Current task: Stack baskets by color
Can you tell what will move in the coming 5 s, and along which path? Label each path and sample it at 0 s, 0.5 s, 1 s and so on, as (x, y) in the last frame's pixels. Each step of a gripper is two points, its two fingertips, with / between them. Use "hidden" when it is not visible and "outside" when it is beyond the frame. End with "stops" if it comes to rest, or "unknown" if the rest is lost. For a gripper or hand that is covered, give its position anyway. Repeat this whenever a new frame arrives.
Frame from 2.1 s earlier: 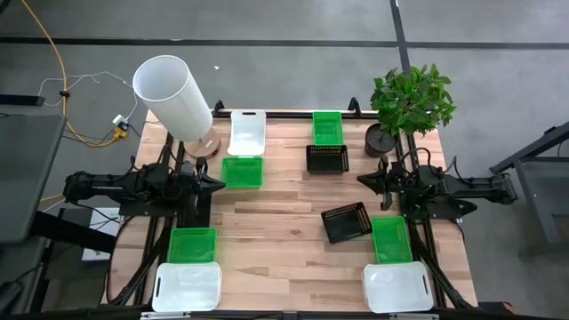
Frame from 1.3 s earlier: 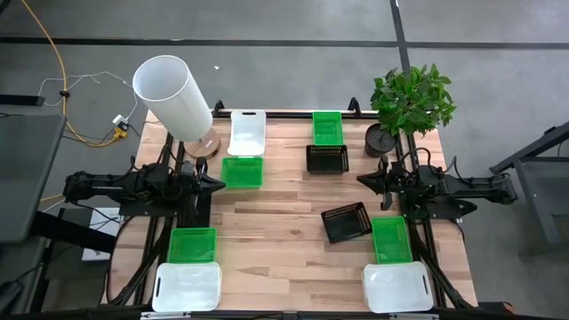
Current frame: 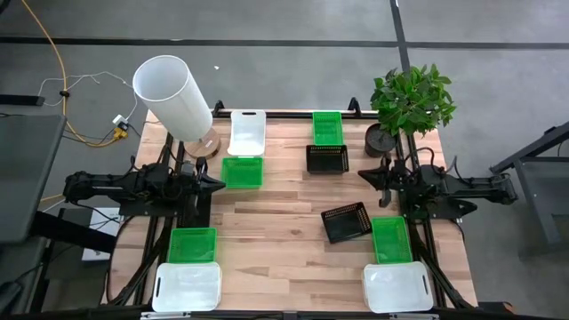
green plastic basket: (327, 129) (327, 129) (327, 129) (327, 129) (327, 129) (327, 129) (327, 129) (327, 129) (326, 129) (312, 122) (279, 158)
robot's left gripper: (226, 186)/(226, 186) (226, 185)/(226, 185) (221, 170)/(221, 170) (225, 161)/(225, 170) stops
robot's right gripper: (358, 172)/(358, 172) (386, 160)/(386, 160) (349, 168)/(349, 168) (335, 167)/(335, 167) (321, 149)/(329, 141) (327, 137)/(340, 134) (334, 134)/(344, 133) (335, 132)/(346, 132) (339, 132)/(341, 132) (327, 120)/(327, 120) (286, 156)/(286, 156)

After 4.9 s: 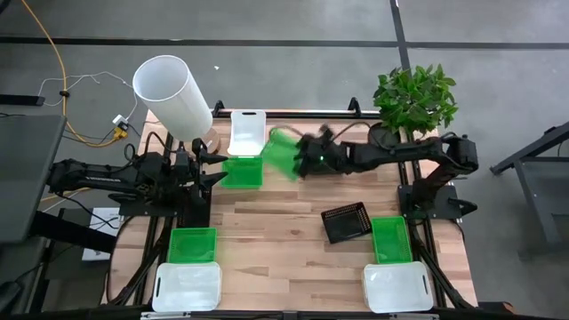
green plastic basket: (284, 154) (260, 172) (239, 170) stops
robot's left gripper: (229, 159)/(229, 172) (227, 157)/(227, 171) (227, 157)/(228, 171) (227, 157)/(227, 170) (227, 157)/(227, 170) (227, 157)/(227, 170) (228, 158)/(228, 171) (228, 157)/(228, 171) (229, 158)/(229, 171) (235, 169)/(233, 182) (230, 205)/(226, 219)
robot's right gripper: (294, 147)/(294, 147) (266, 157)/(266, 157) (245, 155)/(245, 155) (248, 156)/(248, 156) (247, 160)/(247, 159) (247, 160)/(248, 153) (295, 169)/(296, 158) (309, 166)/(312, 155) (313, 169)/(316, 158) stops

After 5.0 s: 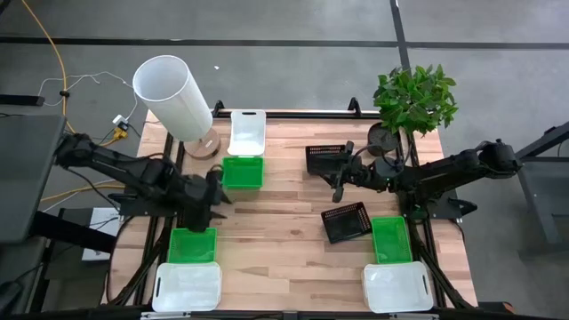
green plastic basket: (192, 245) (192, 245) (192, 245) (192, 245) (200, 231) (214, 206) (228, 181) (237, 170) (240, 171) stops
black plastic basket: (195, 207) (195, 207) (195, 207) (195, 207) (196, 202) (199, 195) (201, 187) stops
robot's left gripper: (230, 205)/(226, 219) (224, 222)/(219, 235) (217, 224)/(211, 236) (217, 224)/(211, 233) (217, 232)/(216, 232) (227, 232)/(227, 232) (253, 170)/(253, 170) (256, 156)/(256, 156) (258, 160)/(258, 160) (260, 158)/(260, 161) (265, 150)/(263, 160)

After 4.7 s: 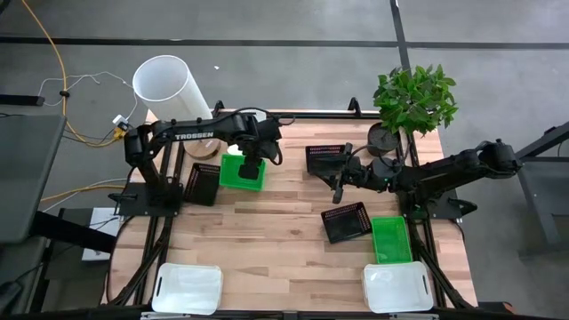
robot's left gripper: (261, 155)/(259, 161) (264, 156)/(263, 163) (267, 149)/(267, 150) (257, 148)/(257, 148) (259, 151)/(259, 151) (263, 167)/(263, 167) (236, 172)/(236, 173) (234, 173)/(234, 173) stops
robot's right gripper: (312, 171)/(315, 161) (312, 172)/(315, 162) (314, 170)/(317, 160) (314, 170)/(317, 159) (314, 169)/(317, 159) (314, 170)/(317, 159) (314, 178)/(316, 167) (311, 189)/(313, 178) (362, 223)/(369, 216) (374, 238)/(384, 232) (372, 244)/(381, 238)

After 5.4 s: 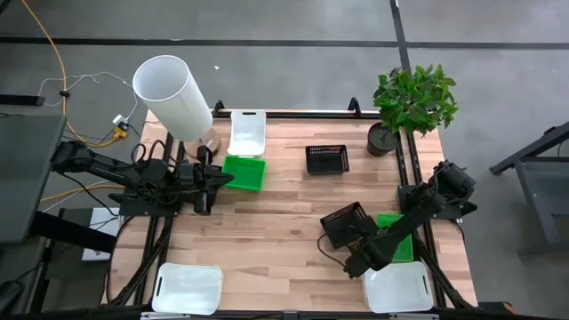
green plastic basket: (394, 238) (400, 230) (343, 205) (283, 181) (254, 172) (239, 167) (242, 169) (246, 172) stops
robot's right gripper: (375, 241)/(384, 236) (387, 236)/(388, 236) (337, 215)/(337, 215) (275, 182)/(275, 182) (249, 179)/(249, 179) (242, 178)/(242, 178) (248, 182)/(248, 182) (249, 186)/(249, 186) (250, 186)/(250, 179) (276, 185)/(275, 171) (292, 190)/(295, 176)

